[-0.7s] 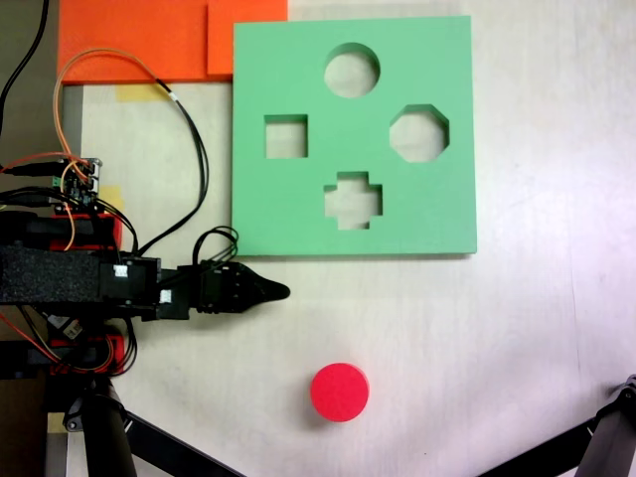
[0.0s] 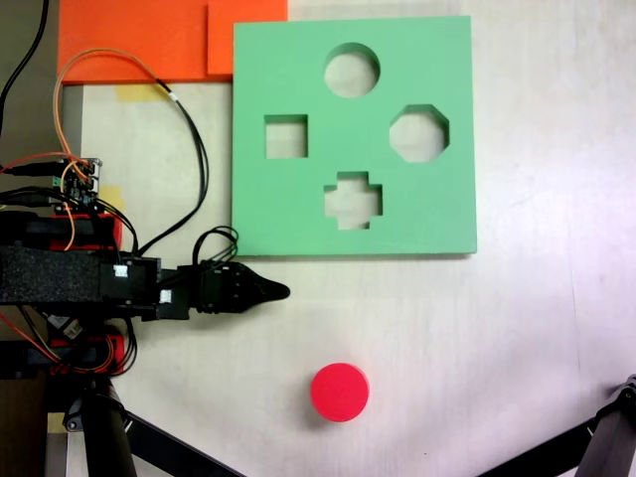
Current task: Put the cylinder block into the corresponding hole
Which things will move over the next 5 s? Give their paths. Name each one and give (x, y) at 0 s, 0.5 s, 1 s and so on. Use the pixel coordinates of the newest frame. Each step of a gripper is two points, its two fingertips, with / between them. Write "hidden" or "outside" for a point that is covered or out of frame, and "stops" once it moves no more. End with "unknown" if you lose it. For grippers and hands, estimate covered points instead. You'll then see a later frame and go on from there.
red cylinder block: (340, 393) (340, 393) (340, 393) (340, 393) (340, 393) (341, 392) (349, 391) (363, 365) (370, 240) (352, 83) (345, 44)
black robot gripper: (288, 292)/(288, 291) (291, 283)/(291, 319) (307, 295)/(285, 351) (327, 312)/(278, 385) (351, 334)/(280, 418) (383, 365)/(313, 440) (382, 366)/(336, 431) (390, 338)/(362, 404) (384, 207)/(385, 280) (346, 50)/(385, 113) (332, 16)/(378, 66)

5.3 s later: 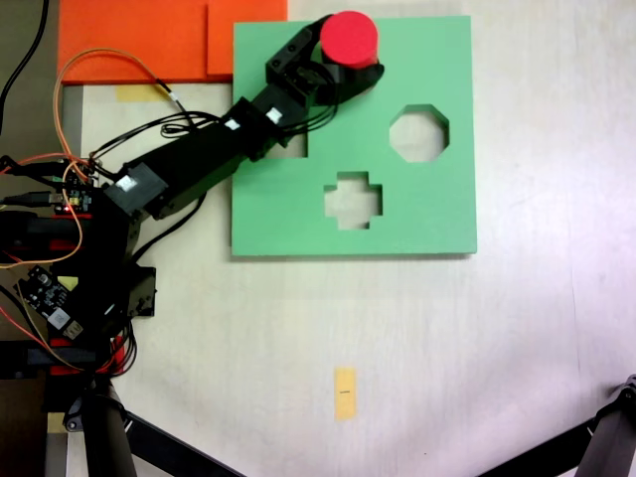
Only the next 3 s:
red cylinder block: (349, 46) (349, 55) (350, 62) stops
black robot gripper: (336, 17)/(383, 68) (335, 26)/(381, 78) (328, 36)/(376, 106) (314, 44)/(345, 150) (337, 270)/(338, 274) (314, 268)/(315, 271) (292, 267)/(293, 267)

